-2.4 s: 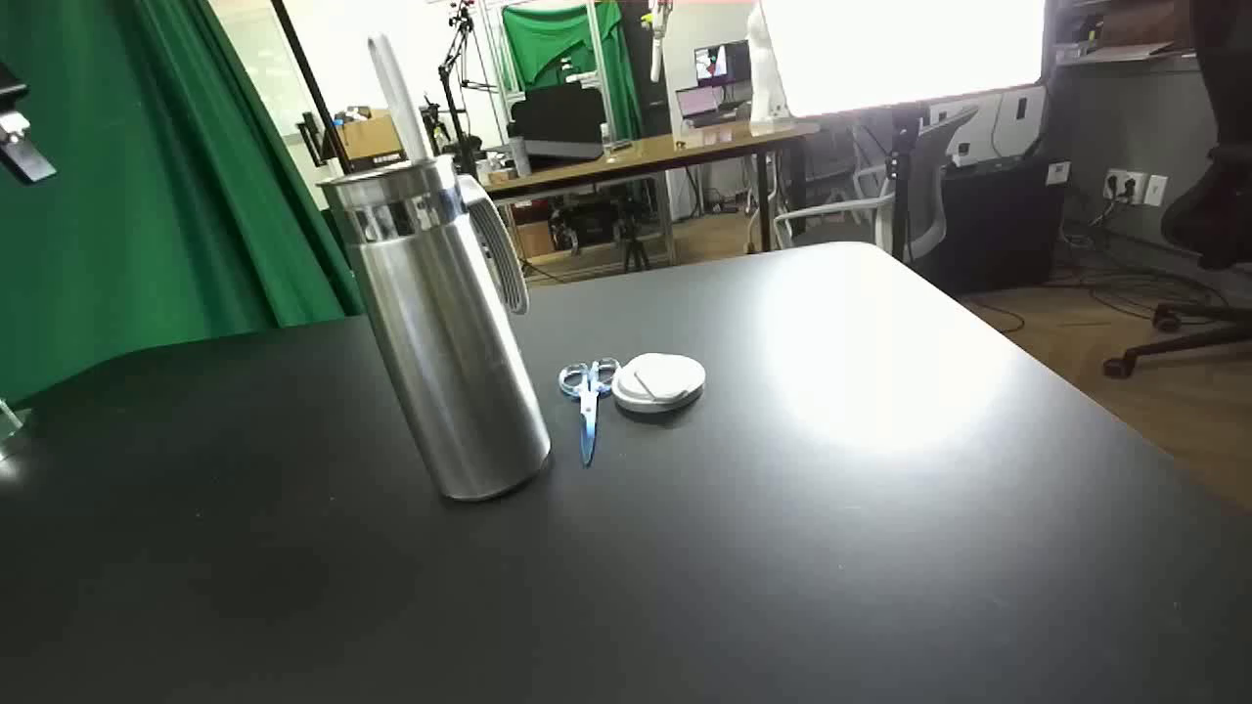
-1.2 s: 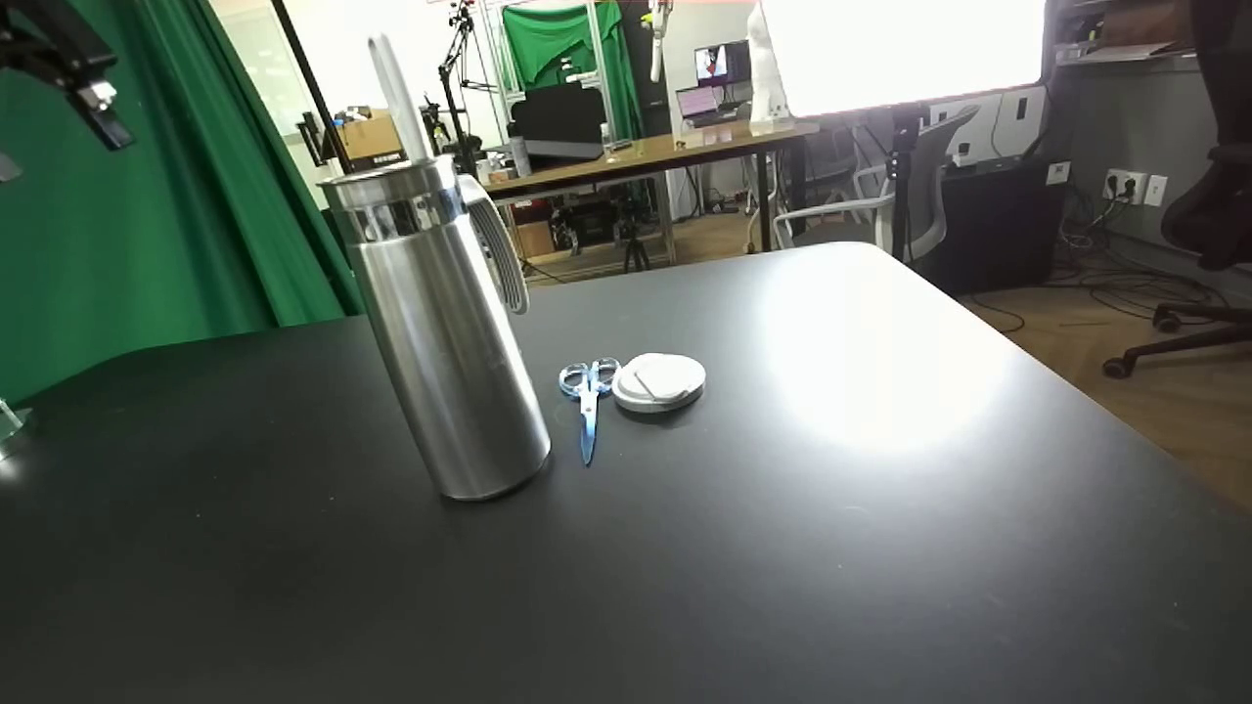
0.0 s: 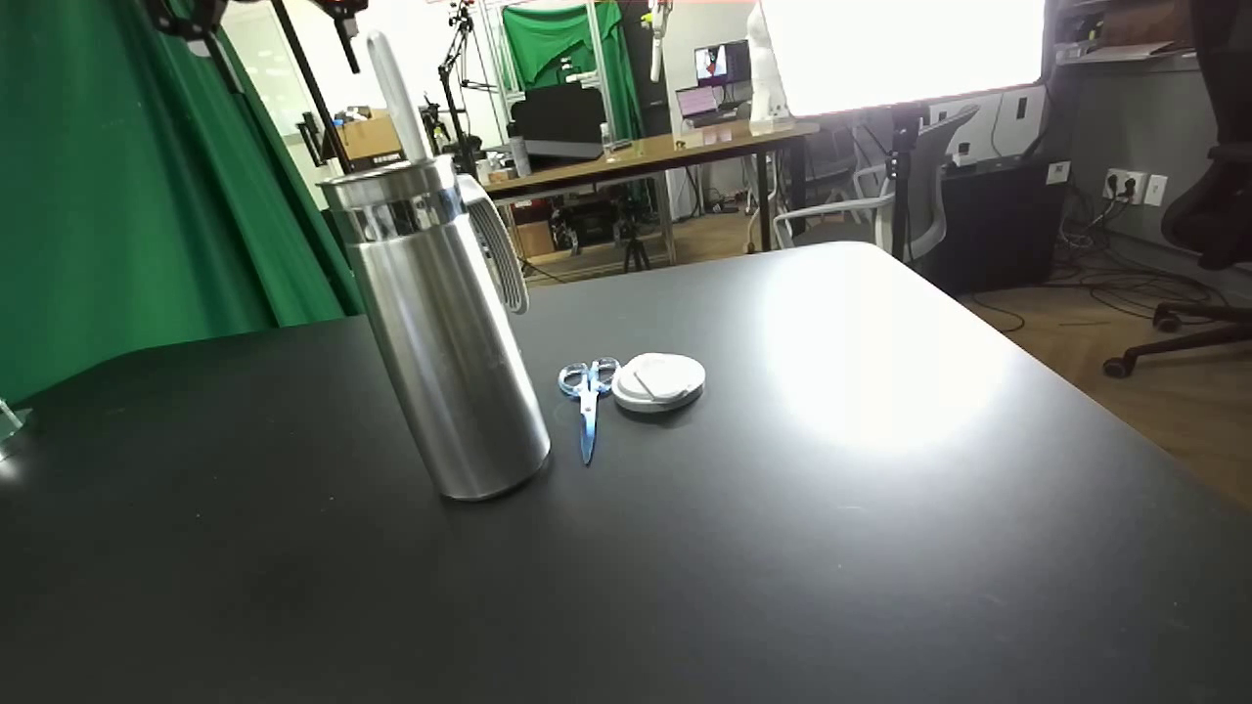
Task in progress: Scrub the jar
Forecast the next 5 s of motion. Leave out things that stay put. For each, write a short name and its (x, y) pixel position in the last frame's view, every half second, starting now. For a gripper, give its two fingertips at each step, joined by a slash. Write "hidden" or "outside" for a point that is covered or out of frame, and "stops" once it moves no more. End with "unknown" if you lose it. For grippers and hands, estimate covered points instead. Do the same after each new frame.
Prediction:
stainless steel jar with handle: (438, 329) (438, 329) (438, 329) (438, 329) (438, 329) (438, 329) (438, 329) (438, 329) (432, 329) (423, 318) (417, 310)
white bottle brush with grey handle: (430, 223) (430, 223) (430, 223) (430, 223) (430, 223) (430, 223) (430, 223) (423, 223) (372, 172) (329, 79) (320, 74)
black robot gripper: (239, 92)/(356, 72) (230, 88)/(355, 72) (233, 84)/(365, 72) (259, 52)/(406, 47) (291, 43)/(443, 39) (314, 83)/(448, 73) (350, 109)/(429, 97) (377, 101)/(403, 93) (333, 33)/(360, 27) (292, 2)/(320, 2) (281, 15)/(309, 15)

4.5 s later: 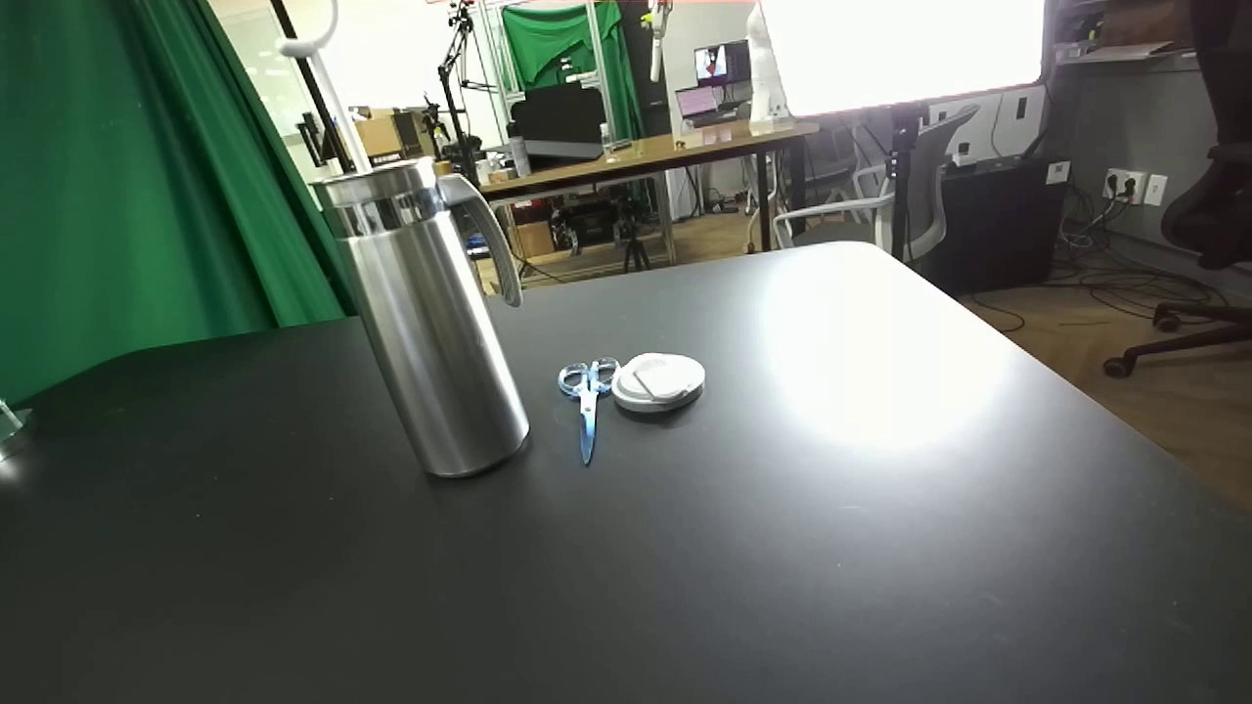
stainless steel jar with handle: (423, 317) (416, 310) (404, 314) (395, 317) (395, 316) (392, 311) (391, 309) (391, 309) (392, 307) stops
white bottle brush with grey handle: (327, 72) (323, 80) (358, 173) (379, 228) (367, 201) (332, 140) (344, 163) (387, 240) (382, 212) (340, 128) (344, 152)
black robot gripper: (290, 0)/(317, 0) (284, 19)/(311, 18) (319, 77)/(346, 73) (340, 108)/(368, 102) (330, 81)/(357, 75) (293, 26)/(320, 24) (306, 49)/(333, 46) (350, 126)/(378, 120) (346, 94)/(373, 90) (303, 0)/(330, 0) (304, 18)/(332, 16)

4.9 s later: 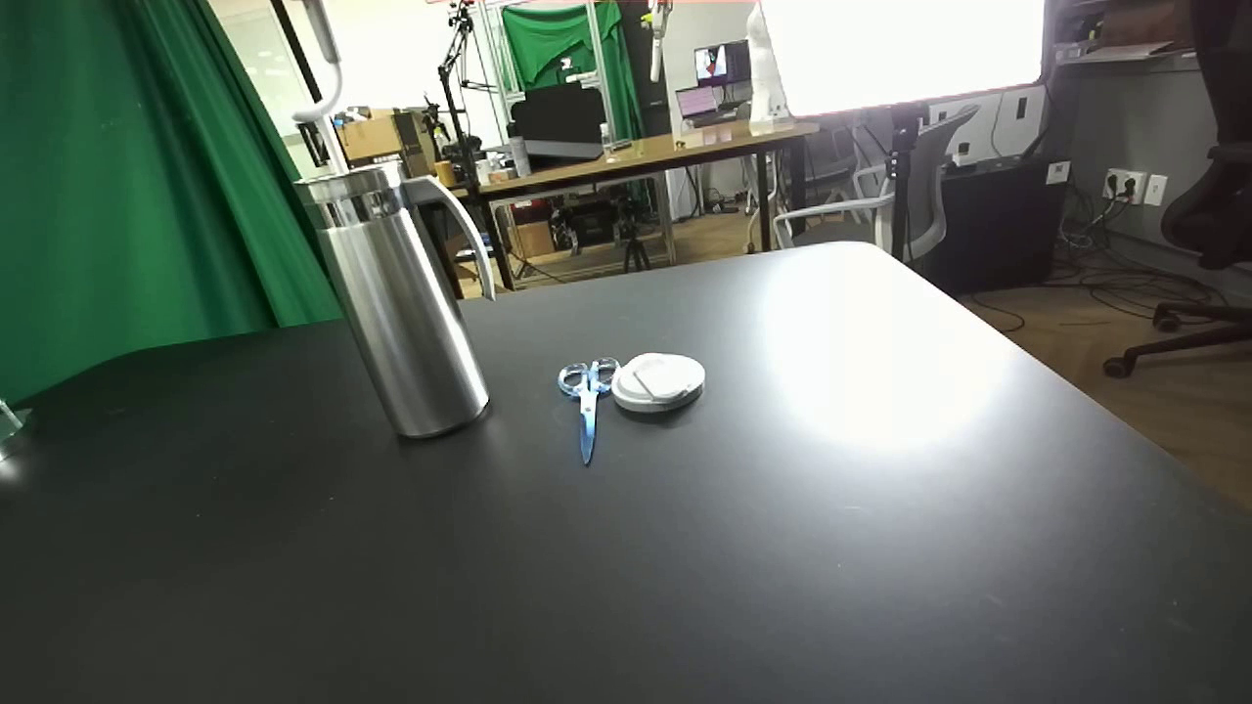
stainless steel jar with handle: (395, 299) (395, 299) (395, 299) (394, 296) (388, 295) (380, 296) (370, 299) stops
white bottle brush with grey handle: (338, 139) (379, 238) (381, 244) (357, 200) (316, 141) (317, 163) (345, 223) (364, 254) (342, 215) (307, 155) (295, 150)
black robot gripper: (299, 2)/(327, 0) (336, 123)/(363, 117) (338, 131)/(366, 125) (315, 80)/(342, 74) (273, 21)/(301, 19) (275, 43)/(302, 40) (303, 106)/(331, 100) (321, 143)/(348, 137) (300, 98)/(328, 92) (266, 34)/(293, 30) (254, 32)/(281, 29)

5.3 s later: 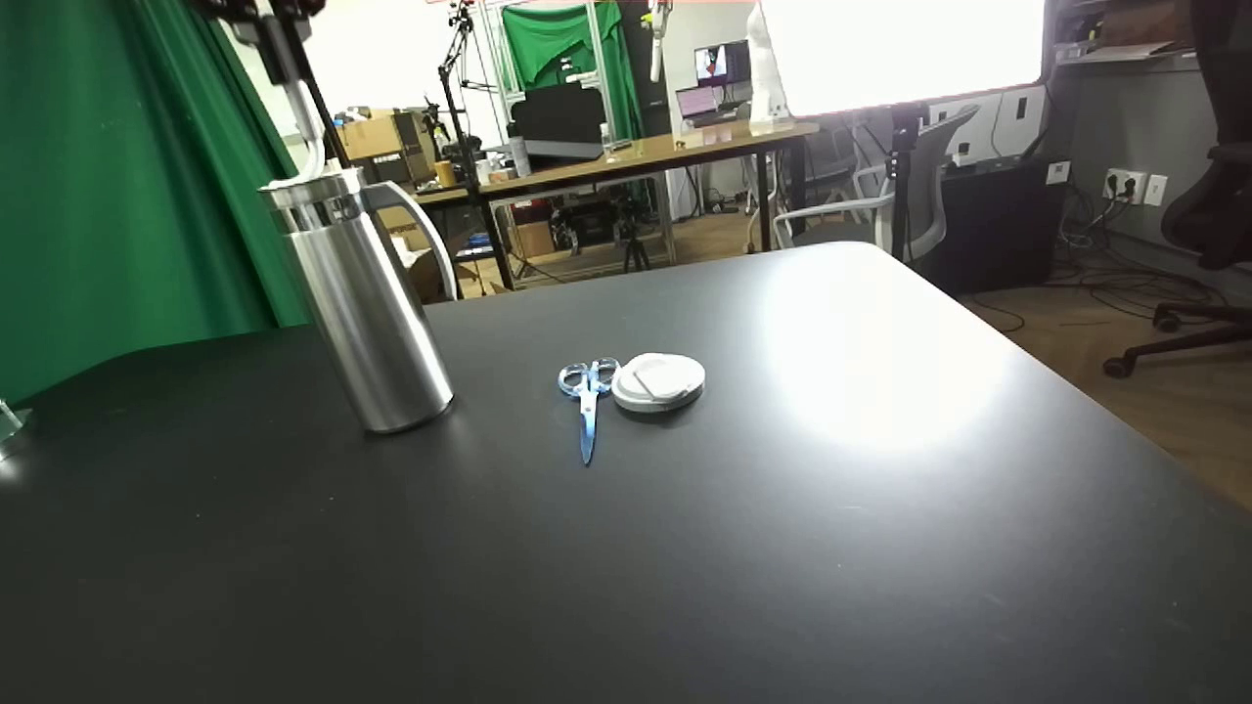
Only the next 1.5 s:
white bottle brush with grey handle: (317, 203) (350, 253) stops
black robot gripper: (276, 84)/(303, 78) (307, 143)/(334, 137) (285, 154)/(345, 146) (260, 160)/(354, 151)

